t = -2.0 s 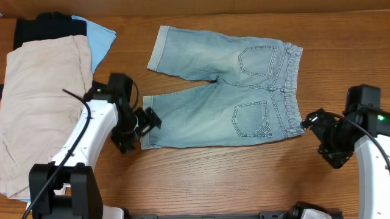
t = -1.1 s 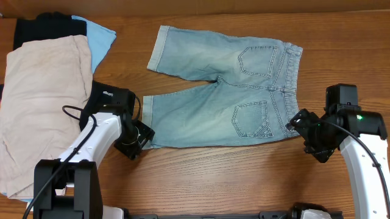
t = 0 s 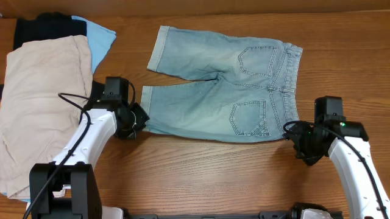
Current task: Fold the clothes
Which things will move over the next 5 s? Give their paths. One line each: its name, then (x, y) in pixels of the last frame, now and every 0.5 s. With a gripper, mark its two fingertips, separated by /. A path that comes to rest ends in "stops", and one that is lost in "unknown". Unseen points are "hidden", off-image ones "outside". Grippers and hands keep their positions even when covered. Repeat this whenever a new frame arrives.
light blue denim shorts: (230, 87) (229, 87) (229, 88) (226, 92) (222, 101) (221, 100) (230, 94) (236, 89) (235, 83) (237, 93) (240, 96)
robot's left gripper: (142, 126)/(143, 126) (142, 125)/(142, 125) (138, 124)/(138, 124) (121, 101)/(121, 101) (117, 83)/(117, 83) (143, 64)/(143, 64) (162, 43)/(162, 43) (166, 46)/(166, 46) (151, 24)/(151, 24) (162, 35)/(162, 35) (178, 50)/(178, 50)
robot's right gripper: (286, 138)/(300, 154) (280, 133)/(290, 146) (285, 140)/(286, 141) (295, 144)/(295, 145) (296, 153)/(296, 154) (289, 150)/(290, 151) (299, 127)/(300, 128) (308, 116)/(309, 117) (327, 114)/(327, 114) (312, 134)/(313, 135) (311, 129)/(312, 129)

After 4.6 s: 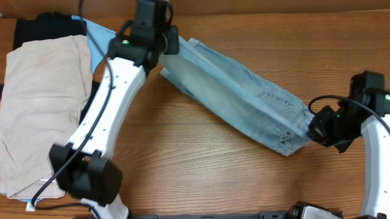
light blue denim shorts: (238, 96) (240, 96) (243, 97) (243, 97) (243, 97) (220, 99) (206, 100) (205, 100) (199, 100) (200, 101) (235, 101)
robot's left gripper: (167, 37)/(167, 37) (179, 49)/(179, 49) (167, 46)/(195, 44) (165, 40)/(192, 46) (181, 72)/(181, 72) (157, 91)/(158, 91) (140, 101)/(143, 101) (136, 75)/(147, 74) (136, 70)/(147, 70) (143, 70)/(149, 69) (163, 67)/(163, 67)
robot's right gripper: (310, 137)/(310, 137) (311, 126)/(312, 126) (307, 103)/(326, 125) (307, 104)/(330, 125) (295, 101)/(319, 119) (287, 99)/(312, 115) (280, 103)/(300, 116) (265, 107)/(282, 119) (257, 109)/(272, 119) (254, 117)/(255, 118) (311, 101)/(312, 102)

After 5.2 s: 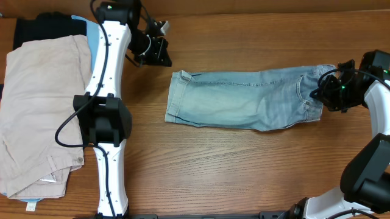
light blue denim shorts: (251, 99) (256, 92) (250, 91) (246, 87) (225, 93) (211, 97) (205, 97) (199, 97) (194, 98) (190, 99) (188, 102)
robot's left gripper: (172, 64)/(172, 64) (183, 87)/(183, 87) (181, 95)/(181, 95) (180, 95)/(180, 95) (180, 95)/(180, 95) (180, 95)/(180, 95) (180, 95)/(180, 95) (169, 100)/(176, 97) (124, 59)/(142, 54) (118, 41)/(137, 36) (118, 41)/(137, 36)
robot's right gripper: (312, 95)/(313, 96) (314, 83)/(315, 85) (301, 80)/(302, 81) (300, 74)/(301, 75) (238, 76)/(240, 76) (200, 90)/(202, 91) (180, 88)/(196, 90) (179, 68)/(205, 72) (197, 68)/(205, 69) (178, 96)/(178, 96) (171, 113)/(171, 113)

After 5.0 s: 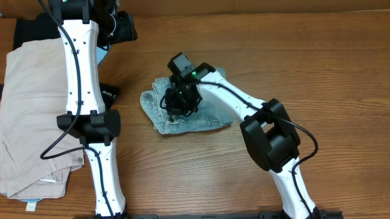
light blue denim shorts: (188, 102) (189, 102) (190, 103) (249, 85) (310, 76) (311, 77) (311, 77) (311, 77) (311, 77) (311, 78) (310, 84)
robot's left gripper: (118, 41)/(137, 36) (118, 41)/(138, 36) (116, 41)/(139, 35) (116, 41)/(139, 35) (124, 40)/(146, 35) stops
robot's right gripper: (171, 113)/(171, 113) (192, 91)/(212, 92) (198, 109)/(223, 107) (259, 75)/(281, 87) (334, 62)/(344, 84) (316, 60)/(320, 64) (300, 59)/(300, 59) (290, 58)/(290, 58) (305, 54)/(305, 54) (288, 68)/(288, 68) (288, 76)/(288, 76)

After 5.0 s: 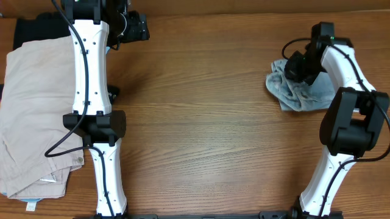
light blue denim shorts: (310, 84) (311, 85) (311, 83) (310, 81) (308, 60) (307, 39) (306, 38) stops
robot's left gripper: (125, 40)/(149, 35) (125, 40)/(149, 35) (125, 40)/(149, 35) (125, 40)/(149, 35) (125, 40)/(149, 34) (125, 37)/(148, 32) (123, 36)/(147, 31) (122, 34)/(147, 29) stops
robot's right gripper: (288, 76)/(288, 76) (297, 61)/(319, 80) (293, 98)/(309, 117) (299, 103)/(300, 105) (299, 71)/(300, 73) (294, 54)/(296, 56) (282, 45)/(295, 59) (286, 32)/(295, 39) (300, 37)/(301, 38) (304, 32)/(332, 44) (309, 83)/(344, 87)

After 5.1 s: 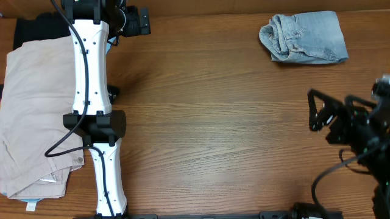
robot's left gripper: (120, 33)/(149, 27) (119, 33)/(149, 27) (119, 33)/(149, 27) (119, 33)/(149, 27) (120, 33)/(149, 27) (121, 33)/(151, 27) (122, 35)/(158, 32) (99, 94)/(135, 91) (94, 125)/(124, 117) (101, 130)/(129, 124) (99, 132)/(129, 127)
robot's right gripper: (310, 93)/(347, 98) (311, 87)/(348, 91) (280, 114)/(312, 109) (275, 125)/(304, 122) stops

